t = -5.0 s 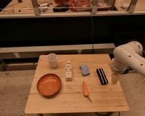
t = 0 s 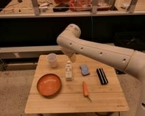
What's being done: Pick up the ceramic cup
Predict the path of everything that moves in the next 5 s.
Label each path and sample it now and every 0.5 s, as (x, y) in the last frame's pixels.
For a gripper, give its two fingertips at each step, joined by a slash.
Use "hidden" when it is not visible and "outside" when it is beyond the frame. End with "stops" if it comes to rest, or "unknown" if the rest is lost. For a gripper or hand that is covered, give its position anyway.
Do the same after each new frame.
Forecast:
robot's right gripper: (73, 64)/(61, 52) (68, 63)/(55, 53) (64, 63)/(52, 53) (61, 63)/(49, 53) (59, 64)/(46, 55) (58, 65)/(45, 56) (58, 66)/(45, 58) (58, 66)/(45, 59) (58, 66)/(45, 59) (58, 67)/(45, 60) (58, 67)/(45, 61)

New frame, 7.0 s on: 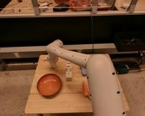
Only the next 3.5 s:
robot's right gripper: (56, 69)/(44, 64) (55, 68)/(43, 62) (57, 67)/(45, 60) (60, 66)/(49, 58) (62, 67)/(51, 59) (60, 68)/(50, 60) (60, 69)/(49, 61) (57, 68)/(52, 64)

